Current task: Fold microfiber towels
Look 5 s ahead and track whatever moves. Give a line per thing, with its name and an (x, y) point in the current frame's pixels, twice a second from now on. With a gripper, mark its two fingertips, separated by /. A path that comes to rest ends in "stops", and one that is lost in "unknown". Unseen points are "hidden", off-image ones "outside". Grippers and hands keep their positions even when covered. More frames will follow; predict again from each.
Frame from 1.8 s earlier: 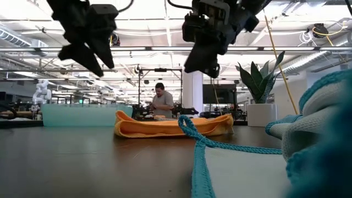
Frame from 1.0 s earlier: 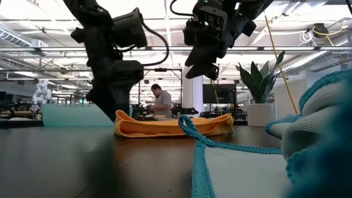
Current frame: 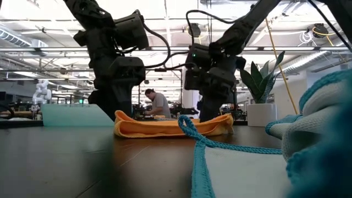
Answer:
orange microfiber towel: (174, 127) (173, 127) (169, 124) (177, 112) (185, 99) (188, 102) (190, 109) (187, 115) stops
robot's left gripper: (120, 124)/(129, 118) (120, 122)/(123, 119) (124, 122)/(124, 122) (149, 92)/(149, 92) (152, 79)/(152, 79) (161, 92)/(161, 92) (160, 99)/(160, 99) (160, 98)/(163, 97) (155, 87)/(160, 86) (146, 97)/(153, 95) (147, 108)/(153, 106)
robot's right gripper: (203, 125)/(201, 130) (198, 128)/(198, 130) (193, 117)/(193, 117) (195, 98)/(195, 98) (204, 72)/(204, 72) (212, 79)/(212, 79) (215, 102)/(215, 102) (212, 98)/(215, 98) (209, 89)/(212, 92) (208, 45)/(210, 53) (207, 17)/(208, 27)

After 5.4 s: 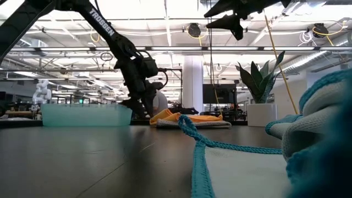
robot's left gripper: (146, 119)/(153, 116) (152, 118)/(158, 114) (154, 117)/(158, 115) (158, 116)/(159, 115) (157, 113)/(159, 112) (149, 83)/(152, 81) (146, 73)/(150, 70) stops
robot's right gripper: (204, 17)/(206, 26) (205, 17)/(207, 27) (205, 18)/(207, 27) (205, 18)/(207, 27) (213, 48)/(216, 55) (219, 87)/(224, 93) (217, 103)/(222, 108) (220, 110)/(225, 114) (217, 116)/(223, 120) (215, 119)/(220, 123) (215, 116)/(216, 118)

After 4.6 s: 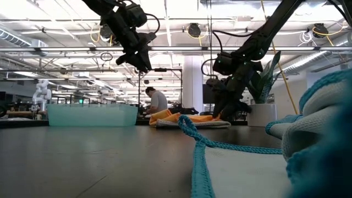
robot's left gripper: (147, 72)/(151, 70) (148, 72)/(152, 69) (148, 72)/(152, 69) (148, 72)/(152, 69) (147, 72)/(151, 70) (155, 97)/(158, 96) (152, 111)/(154, 111) (160, 107)/(163, 105) (157, 114)/(161, 112) (163, 115)/(167, 112) (161, 116)/(165, 114)
robot's right gripper: (214, 117)/(219, 121) (215, 115)/(215, 115) (217, 107)/(217, 107) (217, 108)/(219, 109) (223, 99)/(229, 104) (212, 55)/(216, 62) stops

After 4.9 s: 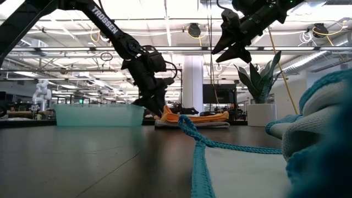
robot's left gripper: (162, 116)/(166, 113) (165, 108)/(165, 108) (158, 111)/(159, 110) (157, 111)/(162, 108) (153, 69)/(158, 66) (148, 30)/(154, 27) (153, 31)/(159, 27) (153, 30)/(159, 27) (154, 30)/(159, 27) (153, 36)/(158, 33) (153, 36)/(159, 32)
robot's right gripper: (212, 54)/(216, 61) (212, 54)/(216, 61) (212, 54)/(216, 61) (212, 52)/(216, 60) (215, 48)/(218, 56) (282, 68)/(284, 73) (293, 77)/(295, 79) (288, 77)/(291, 79) (285, 79)/(288, 81) (325, 92)/(328, 91) (346, 104)/(348, 102)

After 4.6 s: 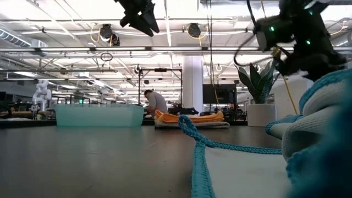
blue microfiber towel: (290, 119) (290, 119) (290, 119) (290, 119) (272, 107) (228, 76) (181, 40) (191, 51) (211, 67) (216, 78) (217, 80)
robot's left gripper: (153, 36)/(159, 33) (153, 36)/(159, 32) (153, 36)/(159, 32) (153, 36)/(159, 32) (153, 36)/(159, 32) (152, 38)/(157, 34) (152, 37)/(157, 34) (157, 26)/(163, 22) (174, 27)/(181, 25) (189, 31)/(198, 26) (200, 28)/(208, 20)
robot's right gripper: (336, 99)/(339, 97) (347, 104)/(348, 102) (343, 105)/(344, 102) (343, 115)/(344, 112) (325, 117)/(325, 117) (215, 20)/(215, 20) outside (206, 5)/(206, 5) (210, 18)/(210, 18) (211, 24)/(211, 24) (212, 26)/(212, 26)

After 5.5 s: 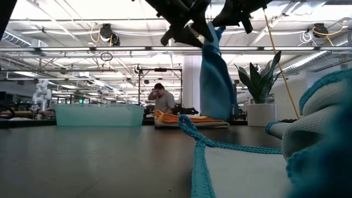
blue microfiber towel: (217, 80) (216, 76) (216, 72) (212, 69) (208, 63) (208, 60) (209, 58) (204, 51) (207, 52) (211, 57) (217, 69)
robot's left gripper: (204, 47)/(212, 40) (208, 41)/(209, 41) (203, 34)/(204, 34) (199, 32)/(200, 32) (198, 28)/(199, 28) (205, 21)/(205, 21) (204, 12)/(205, 11) (201, 8)/(201, 8) (199, 12)/(200, 11) stops
robot's right gripper: (211, 26)/(211, 26) (211, 25)/(211, 25) (238, 44)/(238, 44) (249, 4)/(249, 7) (228, 25)/(228, 29) (218, 48)/(219, 54) (227, 50)/(230, 59) (221, 28)/(222, 37) (226, 1)/(226, 12) (228, 1)/(226, 13) (218, 18)/(218, 28)

